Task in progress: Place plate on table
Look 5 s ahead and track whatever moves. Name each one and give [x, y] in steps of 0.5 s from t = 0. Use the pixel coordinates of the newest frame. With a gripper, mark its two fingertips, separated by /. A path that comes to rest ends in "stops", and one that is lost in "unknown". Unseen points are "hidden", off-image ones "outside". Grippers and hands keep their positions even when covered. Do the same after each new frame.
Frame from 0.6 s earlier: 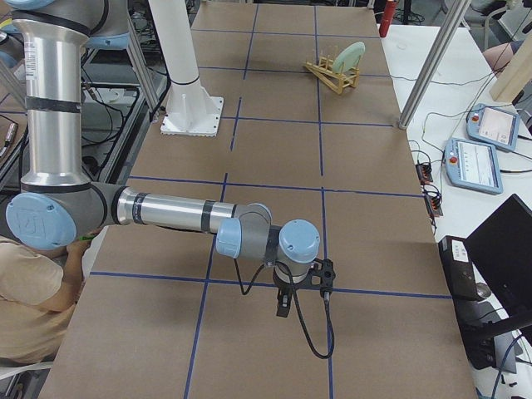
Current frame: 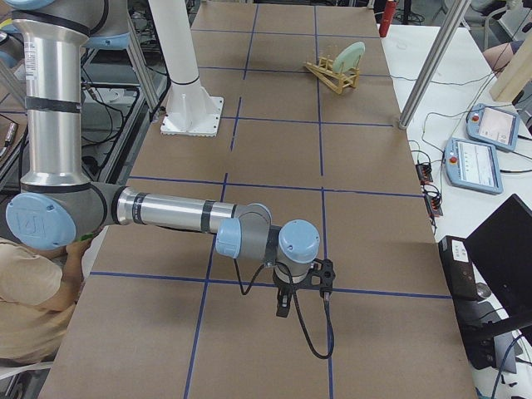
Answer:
right gripper: outside outside outside outside [338, 26]/[347, 22] [341, 29]/[350, 24] [346, 34]/[357, 29] [351, 40]/[363, 34] [355, 43]/[364, 38] [357, 43]/[361, 41] [352, 36]/[355, 35]

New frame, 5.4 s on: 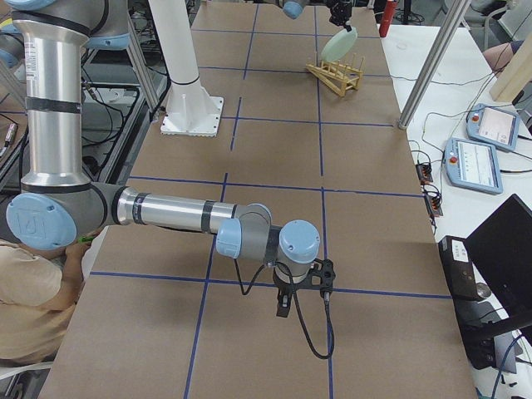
pale green plate: [339, 45] [310, 63] [282, 81] [277, 88] [272, 94] stops
right gripper: [347, 31]/[351, 29] [320, 59]/[323, 57] [294, 86]/[296, 83] [288, 96]/[291, 92] [283, 104]/[287, 101] outside outside outside outside outside outside

